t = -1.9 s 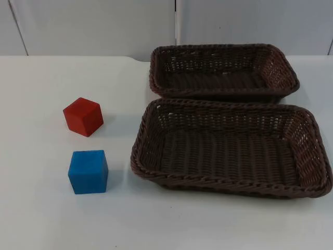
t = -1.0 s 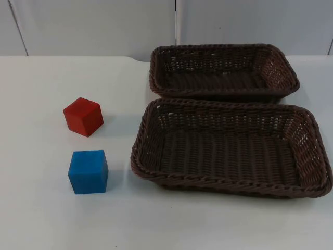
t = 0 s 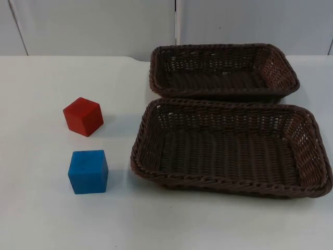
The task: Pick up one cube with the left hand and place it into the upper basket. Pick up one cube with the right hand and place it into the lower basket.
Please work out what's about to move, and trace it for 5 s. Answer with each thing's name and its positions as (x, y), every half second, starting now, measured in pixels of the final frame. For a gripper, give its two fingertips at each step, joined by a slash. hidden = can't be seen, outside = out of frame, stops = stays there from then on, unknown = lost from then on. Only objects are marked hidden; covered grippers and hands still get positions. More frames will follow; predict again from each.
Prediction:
red cube: (83, 117) (83, 117) (83, 117) (83, 117) (83, 117) (83, 117) (83, 117) (85, 114) (88, 90) (81, 39) (80, 18)
robot's left gripper: outside outside (3, 19)/(53, 21) (43, 66)/(85, 69) (60, 97)/(97, 103) (67, 105)/(101, 114) (71, 118)/(103, 128) (77, 122)/(97, 128) (80, 97)/(98, 100) (71, 42)/(92, 44) (67, 25)/(88, 26)

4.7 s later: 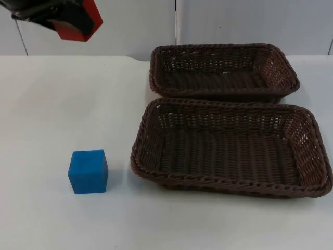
red cube: (78, 19) (82, 18) (86, 18) (97, 18) (135, 21) (174, 23) (196, 31) (194, 46) (193, 64) (196, 70) (200, 76)
robot's left gripper: (67, 27)/(89, 28) (66, 25)/(88, 26) (70, 23)/(92, 22) (90, 26)/(111, 25) (125, 14)/(145, 13) (180, 27)/(199, 27) (189, 32)/(207, 33) (191, 52)/(209, 54) (186, 70)/(204, 73) (188, 75)/(205, 79) (188, 78)/(212, 84)

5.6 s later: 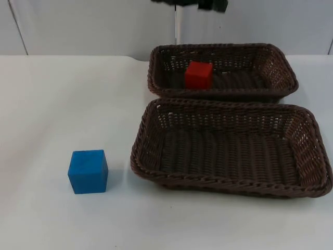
robot's left gripper: (193, 6)/(223, 10) outside outside outside outside outside (49, 2)/(98, 9) outside/(35, 12) outside outside outside

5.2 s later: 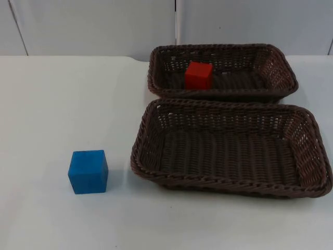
robot's right gripper: outside outside outside outside outside outside outside (227, 13)/outside (159, 104)/(179, 59) (100, 143)/(119, 102) (79, 175)/(95, 137)

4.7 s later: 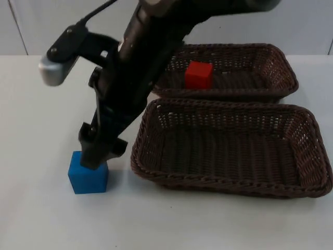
blue cube: (88, 172) (88, 172) (89, 171) (89, 150) (101, 98) (129, 64) (155, 39) (181, 48) (213, 80) (238, 106) (231, 122)
robot's right gripper: (89, 156)/(106, 118) (79, 189)/(93, 150) (81, 196)/(94, 160) (85, 158)/(93, 137) (83, 76)/(97, 56) (100, 55)/(116, 38) (149, 41)/(166, 31) (173, 40)/(190, 30) (209, 94)/(224, 81) (235, 112)/(250, 99) (223, 129)/(239, 118)

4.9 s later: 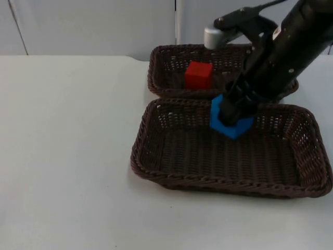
blue cube: (232, 116) (228, 138) (229, 144) stops
robot's right gripper: (225, 121)/(241, 110) (221, 149)/(237, 138) (217, 146)/(241, 129) (235, 51)/(264, 34) outside outside outside outside outside outside outside

